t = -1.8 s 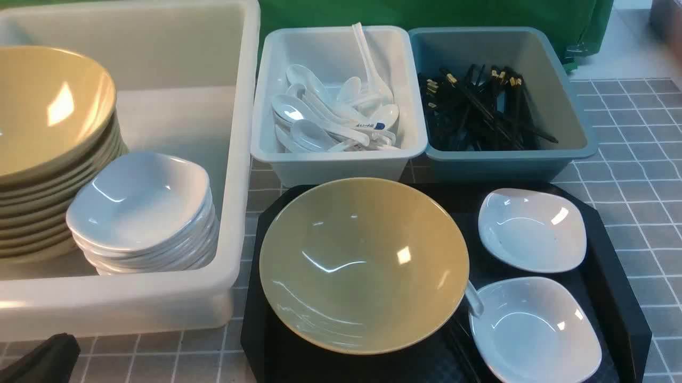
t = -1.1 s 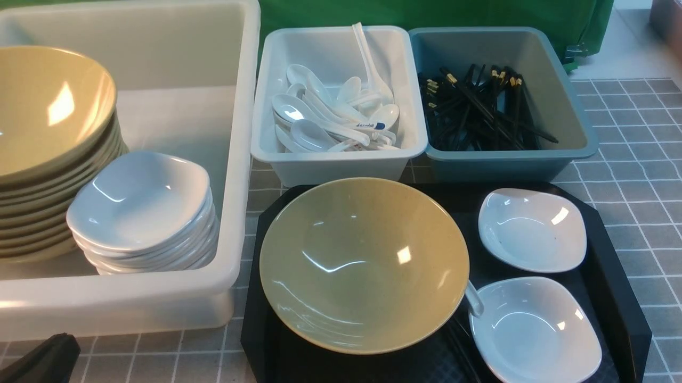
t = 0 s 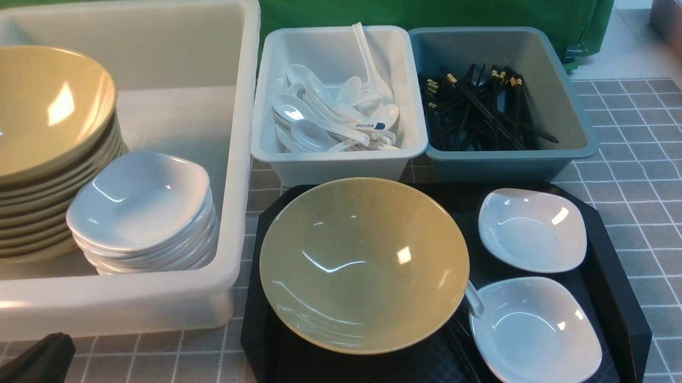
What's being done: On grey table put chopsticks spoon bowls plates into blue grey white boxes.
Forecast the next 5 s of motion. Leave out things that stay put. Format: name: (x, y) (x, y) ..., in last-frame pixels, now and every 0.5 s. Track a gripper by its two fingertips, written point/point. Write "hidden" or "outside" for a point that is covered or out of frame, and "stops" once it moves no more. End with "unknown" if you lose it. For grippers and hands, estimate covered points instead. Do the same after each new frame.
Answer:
large yellow bowl: (364, 265) (364, 265) (364, 265) (364, 265) (364, 265) (368, 266) (377, 269) (385, 271) (263, 170) (86, 123) (15, 104)
robot's left gripper: (65, 344)/(65, 344) outside outside (147, 5)/(147, 5) (306, 156)/(319, 164) (293, 196)/(329, 226) (310, 232)/(329, 247) (335, 206)/(336, 207) outside outside outside
robot's right gripper: outside outside outside outside (676, 317)/(680, 315) (671, 316)/(674, 314) (671, 315)/(675, 313) (668, 322)/(672, 320) (668, 321)/(672, 319) (667, 321)/(671, 319) (583, 319)/(614, 299)

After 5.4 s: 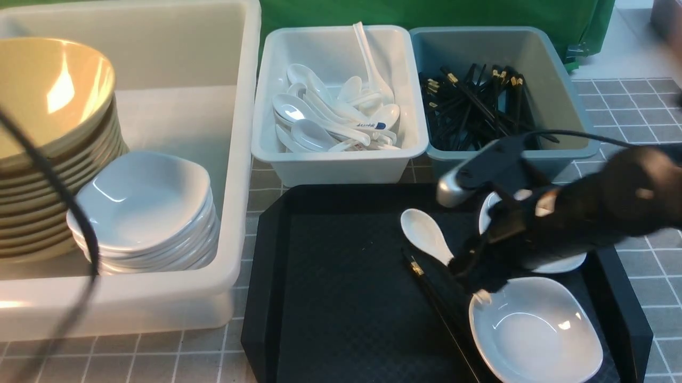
white soup spoon: (441, 250) (434, 214) (383, 75) (336, 110) stops
black chopsticks: (448, 321) (448, 321) (448, 321) (448, 321) (448, 321) (449, 312) (462, 226) (483, 63) (469, 103) stops
small white dish: (535, 331) (535, 331) (535, 331) (535, 331) (536, 332) (545, 330) (554, 326) (550, 329) (550, 329) (539, 323) (388, 255)
robot's left gripper: outside (57, 324)/(57, 324) (58, 306)/(58, 306) (60, 306)/(60, 306) (59, 306)/(59, 306) (58, 304)/(58, 304) (58, 304)/(58, 304) (58, 304)/(58, 304) (58, 304)/(58, 304) (65, 305)/(65, 305) (18, 283)/(18, 283)
robot's right gripper: (450, 273)/(475, 253) (446, 256)/(451, 252) (374, 77)/(382, 72) (414, 173)/(439, 158) (437, 311)/(462, 293) (424, 306)/(429, 302) (403, 174)/(409, 170) outside (531, 167)/(565, 158) (553, 317)/(577, 310) (449, 163)/(453, 161)

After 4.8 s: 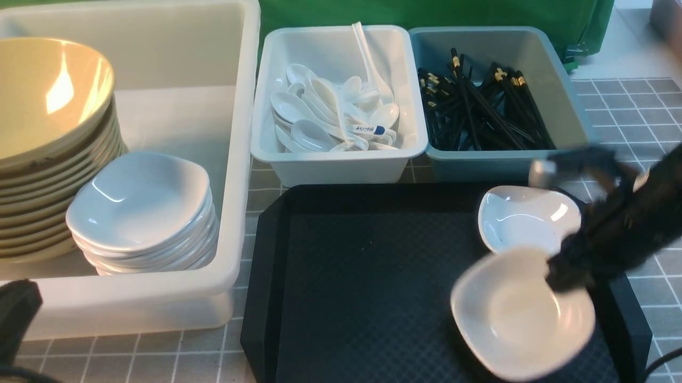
small white dish: (522, 314) (188, 166) (140, 199) stops
small white dish: (532, 227) (532, 227) (532, 227) (532, 227) (526, 231) (498, 249) (440, 238) (211, 159) (133, 197) stops
robot's left gripper: (30, 292)/(30, 292) (13, 278)/(13, 278) (14, 279)/(14, 279) (14, 279)/(14, 279) (12, 277)/(12, 277) (12, 277)/(12, 277) (12, 277)/(12, 277) (12, 277)/(12, 277) (14, 279)/(14, 279) stops
robot's right gripper: (552, 283)/(556, 281) (245, 135)/(250, 132) (197, 149)/(229, 131) (545, 209)/(581, 202) (492, 254)/(512, 251) (529, 220)/(552, 217) (510, 238)/(518, 237) (251, 103)/(255, 101) (189, 117)/(219, 105) (568, 65)/(571, 63) (664, 264)/(668, 262)

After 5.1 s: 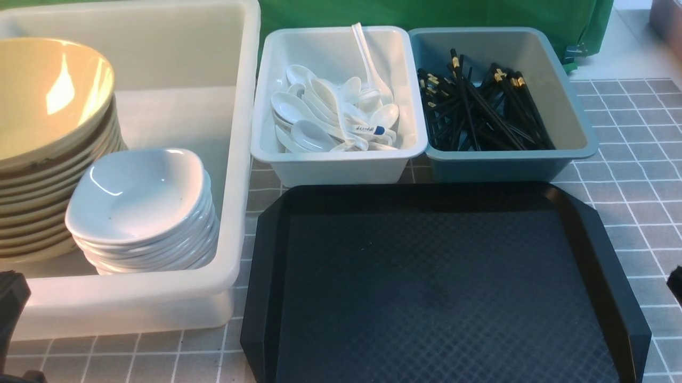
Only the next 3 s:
robot's left gripper: (17, 283)/(17, 283) (18, 285)/(18, 285) (20, 287)/(20, 287) (31, 290)/(31, 290) (14, 319)/(14, 319) (36, 346)/(36, 346) (38, 345)/(38, 345)
robot's right gripper: (675, 279)/(679, 277) outside outside stops

